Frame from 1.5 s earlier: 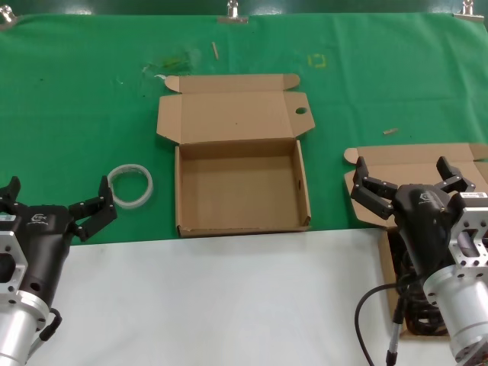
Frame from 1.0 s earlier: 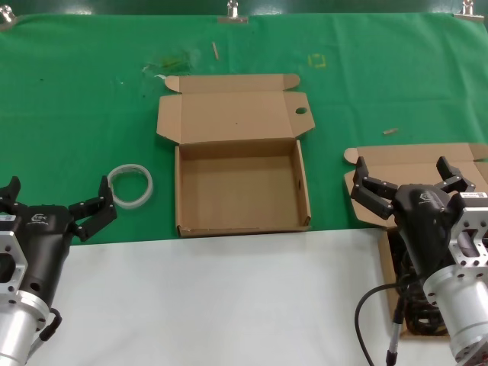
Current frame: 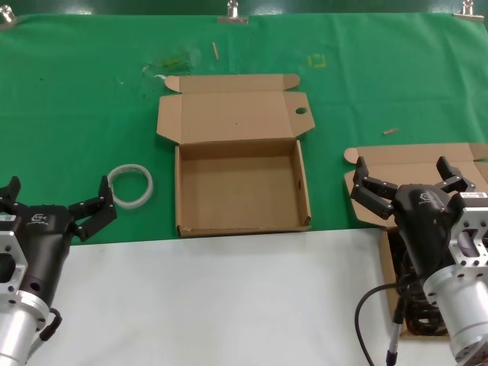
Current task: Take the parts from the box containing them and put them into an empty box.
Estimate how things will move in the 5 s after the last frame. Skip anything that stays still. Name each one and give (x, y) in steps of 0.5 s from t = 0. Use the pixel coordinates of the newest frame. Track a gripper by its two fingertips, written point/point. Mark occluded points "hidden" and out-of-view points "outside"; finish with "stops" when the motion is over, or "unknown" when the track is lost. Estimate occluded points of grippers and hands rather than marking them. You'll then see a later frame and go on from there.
bundled black power cable: (419, 258) (419, 258) (419, 258) (419, 258) (420, 258) (421, 259) (422, 260) (423, 260) (423, 259) (421, 257) (411, 241)
robot's right gripper: (362, 160)/(440, 161) (362, 160)/(440, 161) (359, 173)/(436, 180) (408, 239)/outside (460, 254)/outside (461, 245)/outside (457, 257)/outside (453, 259)/outside (439, 253)/outside (434, 251)/outside (430, 241)/(460, 227)

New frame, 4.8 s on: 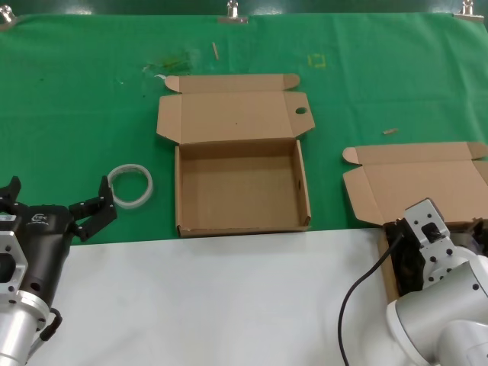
bundled black power cable: (419, 254) (399, 223) (379, 191) (360, 160) (264, 143) (186, 152) (200, 159) (235, 164) (242, 169) (213, 170) (206, 168)
robot's right gripper: (429, 243)/(472, 223) (430, 240)/(451, 230) (439, 212)/(447, 208) (362, 159)/(368, 155) (264, 135)/(269, 130) (164, 142)/(170, 138) (212, 161)/(218, 158) (238, 161)/(243, 158) (235, 163)/(246, 156) (229, 168)/(254, 153) (219, 178)/(267, 149)

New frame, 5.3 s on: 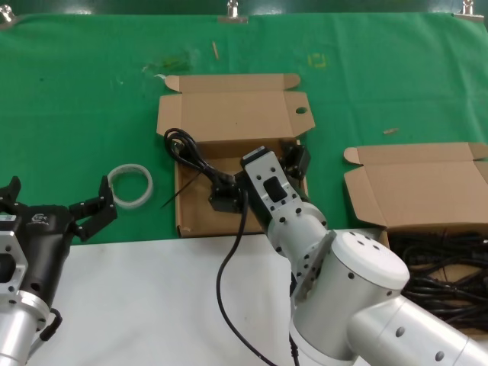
robot's right gripper: (218, 177)/(276, 145) (232, 158)/(303, 133) (261, 142)/(336, 128) (298, 137)/(374, 131) (337, 145)/(414, 143) (366, 159)/(443, 158) stops

